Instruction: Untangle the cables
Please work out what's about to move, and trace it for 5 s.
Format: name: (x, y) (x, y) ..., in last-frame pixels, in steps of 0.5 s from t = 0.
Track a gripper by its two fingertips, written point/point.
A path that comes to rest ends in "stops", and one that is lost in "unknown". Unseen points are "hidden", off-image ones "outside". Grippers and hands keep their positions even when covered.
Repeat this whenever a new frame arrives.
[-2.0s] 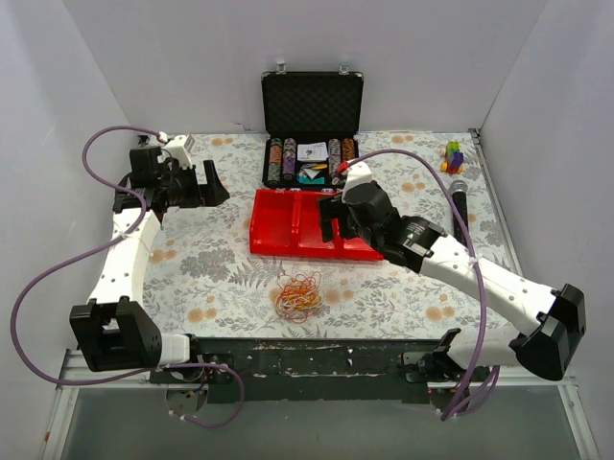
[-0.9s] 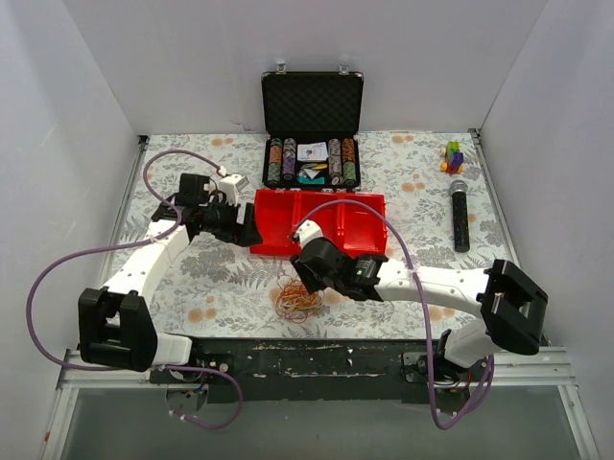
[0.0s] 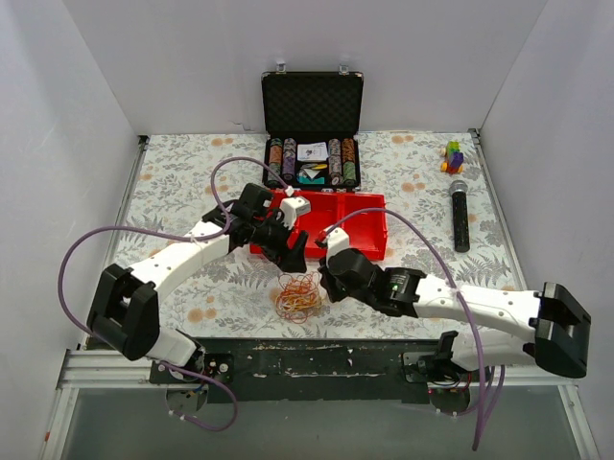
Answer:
tangled bundle of thin cables: (298, 297) (302, 297) (297, 305) (295, 288) (286, 291) (284, 291) (291, 287) (291, 285) (292, 285) (292, 288) (291, 293)
thin red-orange cable: (298, 297) (302, 297) (297, 305) (295, 288) (286, 291) (284, 291) (291, 287) (291, 286) (293, 286) (293, 289) (292, 295)
robot's left gripper: (290, 255)/(306, 270) (303, 259)/(320, 275) (297, 248)/(309, 257) (267, 229)/(283, 244) (283, 257)/(290, 266) (284, 261)/(285, 262) (251, 230)/(270, 243) (270, 260)/(272, 274) (281, 270)/(283, 277) (282, 266)/(282, 268) (274, 254)/(282, 271)
robot's right gripper: (321, 281)/(321, 281) (309, 283)/(309, 283) (292, 257)/(292, 257) (286, 238)/(286, 238) (276, 234)/(276, 234) (274, 228)/(274, 228) (282, 225)/(282, 225) (280, 224)/(280, 224) (271, 223)/(271, 223) (273, 221)/(273, 221) (282, 213)/(282, 213)

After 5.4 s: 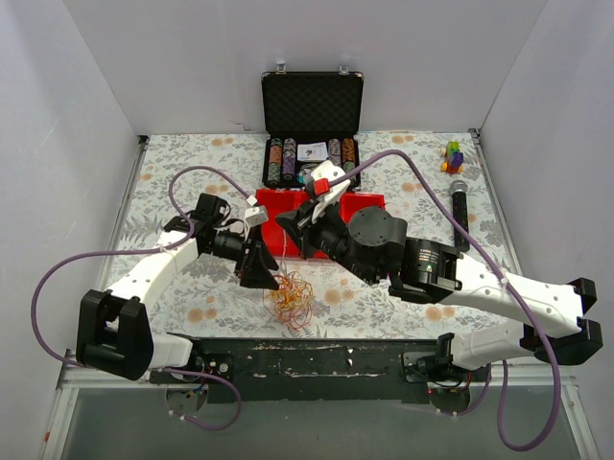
tangled bundle of thin cables: (291, 298) (295, 301) (283, 279) (242, 256) (227, 257) (221, 252) (220, 256) stops
thin red-orange cable: (291, 300) (295, 305) (281, 284) (241, 259) (226, 261) (220, 254) (217, 259) stops
robot's left gripper: (279, 269)/(280, 287) (291, 284)/(291, 286) (273, 267)/(274, 268) (221, 251)/(223, 252) (197, 259)/(198, 260) (204, 239)/(206, 239) (207, 249)/(209, 249) (207, 249)/(209, 250) (208, 249)/(209, 250) (204, 253)/(206, 254) (193, 252)/(195, 252)
robot's right gripper: (277, 215)/(277, 215) (268, 210)/(268, 210) (292, 192)/(292, 192) (392, 162)/(392, 162) (492, 138)/(492, 138) (283, 255)/(298, 239) (244, 281)/(258, 260) (232, 285)/(243, 267) (248, 283)/(250, 280) (255, 233)/(255, 233) (348, 165)/(348, 165)

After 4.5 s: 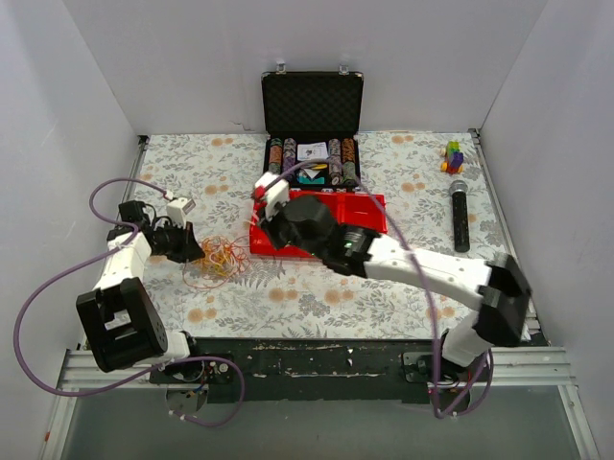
tangled bundle of thin cables: (220, 258) (218, 255) (217, 254) (217, 253) (221, 255) (228, 259) (235, 272) (232, 271) (231, 273) (229, 270) (236, 231)
thin red-orange cable: (218, 262) (215, 259) (214, 258) (213, 256) (217, 257) (226, 260) (234, 273) (231, 273) (229, 274) (227, 267) (235, 226)
robot's left gripper: (203, 253)/(205, 254) (194, 252)/(195, 252) (196, 250)/(198, 250) (189, 248)/(191, 248) (221, 259)/(222, 260) (221, 242)/(222, 244) (228, 245)/(231, 261) (229, 254)/(234, 269) (232, 255)/(234, 260) (227, 232)/(228, 234) (221, 192)/(222, 194)
robot's right gripper: (258, 222)/(258, 222) (353, 164)/(353, 164) (388, 171)/(388, 171) (382, 180)/(382, 180) (331, 256)/(336, 253) (291, 253)/(309, 237) (265, 272)/(279, 255) (243, 271)/(255, 255) (244, 274)/(255, 260) (245, 271)/(257, 257) (241, 254)/(260, 239)

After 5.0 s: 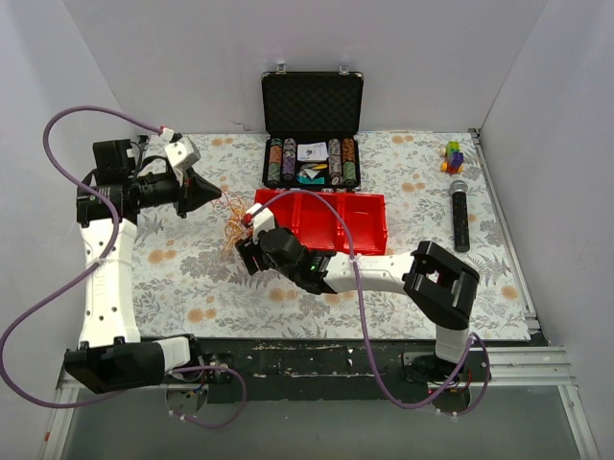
tangled bundle of thin cables: (237, 228) (231, 238) (222, 251) (243, 244) (237, 236) (259, 247) (306, 276) (321, 285) (318, 285) (312, 291) (309, 292)
thin red-orange cable: (235, 223) (230, 234) (222, 250) (241, 240) (235, 232) (256, 243) (306, 278) (321, 285) (318, 285) (312, 291) (309, 292)
robot's left gripper: (221, 192)/(222, 194) (220, 189)/(221, 191) (224, 189)/(224, 191) (225, 192)/(226, 194) (229, 190)/(229, 192) (218, 170)/(219, 172) (150, 98)/(153, 98) (277, 219)/(283, 234) (303, 253)/(301, 283) (319, 248)/(307, 284) (314, 277)/(311, 284)
robot's right gripper: (241, 253)/(260, 238) (249, 226)/(270, 213) (232, 238)/(239, 231) (250, 246)/(256, 240) (230, 241)/(231, 240) (267, 267)/(267, 267) (332, 307)/(332, 307) (328, 298)/(328, 298) (326, 298)/(326, 298) (315, 304)/(315, 304) (313, 301)/(313, 301)

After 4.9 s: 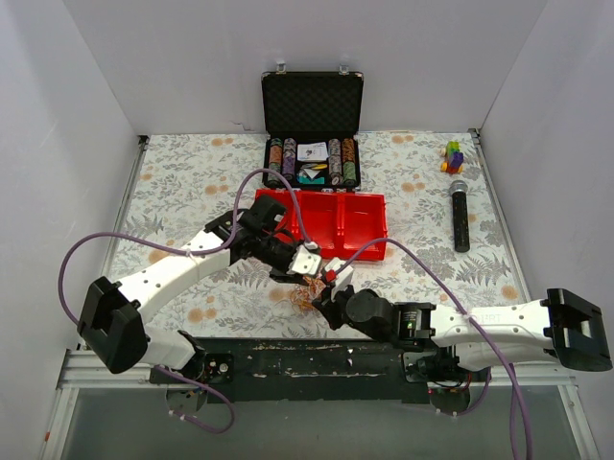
tangled bundle of thin cables: (309, 292) (309, 290) (327, 268) (325, 273) (330, 282) (340, 288) (334, 291) (329, 297) stops
thin red-orange cable: (309, 292) (309, 290) (322, 267) (289, 241) (166, 162) (146, 128) (191, 161) (257, 188) (271, 191) (267, 179) (268, 187)
robot's left gripper: (314, 274)/(310, 286) (314, 278)/(313, 280) (297, 238)/(297, 241) (227, 179)/(229, 181) (110, 112)/(113, 112) (98, 57)/(101, 58) (168, 93)/(169, 95) (257, 148)/(259, 149) (263, 150)/(265, 151) (254, 119)/(256, 120) (259, 141)/(261, 142)
robot's right gripper: (313, 301)/(313, 301) (313, 301)/(313, 301) (324, 294)/(324, 294) (339, 296)/(339, 296) (367, 310)/(367, 310) (372, 313)/(372, 313) (341, 298)/(341, 298) (341, 306)/(341, 306) (342, 308)/(342, 308) stops

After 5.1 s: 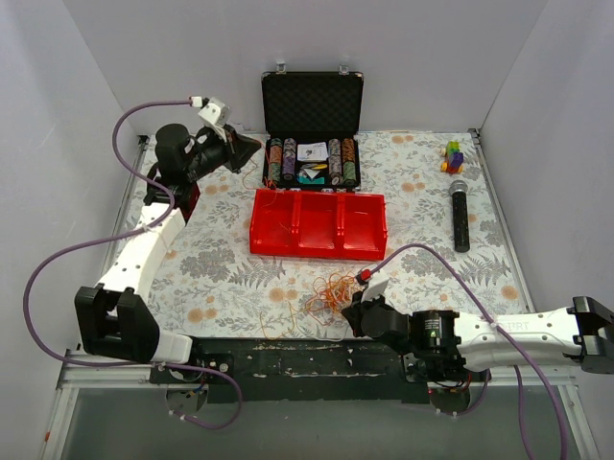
tangled bundle of thin cables: (329, 297) (329, 297) (329, 297) (329, 297) (330, 297) (331, 296) (333, 275) (334, 251) (322, 246) (304, 247) (313, 244)
thin red-orange cable: (269, 189) (271, 204) (274, 219) stops
robot's left gripper: (260, 143)/(261, 144) (279, 169)/(281, 170) (270, 193)/(280, 195) (272, 185)/(295, 201) (302, 283)/(311, 309) (312, 290)/(318, 306) (329, 232)/(330, 234) (316, 190)/(318, 193) (309, 187)/(310, 190) (312, 214)/(313, 217) (317, 219)/(317, 222)
robot's right gripper: (343, 310)/(343, 310) (342, 310)/(342, 310) (343, 309)/(343, 309) (343, 308)/(343, 308) (343, 308)/(343, 308) (344, 307)/(344, 307) (344, 307)/(344, 307) (341, 305)/(341, 304) (335, 300)/(359, 287) (322, 284)/(349, 266) (322, 260)/(332, 253)

